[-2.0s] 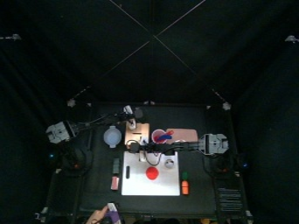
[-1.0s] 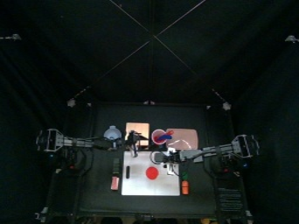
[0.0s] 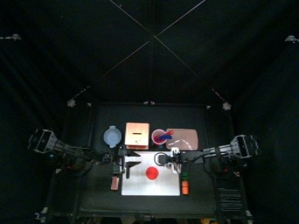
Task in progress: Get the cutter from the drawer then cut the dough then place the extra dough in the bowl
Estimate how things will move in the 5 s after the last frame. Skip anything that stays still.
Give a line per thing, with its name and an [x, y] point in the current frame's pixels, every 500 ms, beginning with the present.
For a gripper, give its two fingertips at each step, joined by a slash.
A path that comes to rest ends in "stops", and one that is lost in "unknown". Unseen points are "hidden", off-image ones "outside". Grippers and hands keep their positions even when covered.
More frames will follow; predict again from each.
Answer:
left gripper: [141, 163]/[141, 156] [140, 166]/[140, 159] [137, 166]/[137, 160] [136, 166]/[136, 160] [136, 166]/[136, 160] [135, 166]/[135, 159] [137, 167]/[137, 161] [140, 169]/[139, 163] [141, 172]/[141, 165] [143, 173]/[143, 167] [145, 174]/[146, 167]
right gripper: [170, 168]/[169, 159] [169, 165]/[169, 162] [161, 170]/[160, 166] [156, 172]/[155, 168] [154, 173]/[153, 169] [154, 174]/[153, 169] [155, 175]/[154, 167] stops

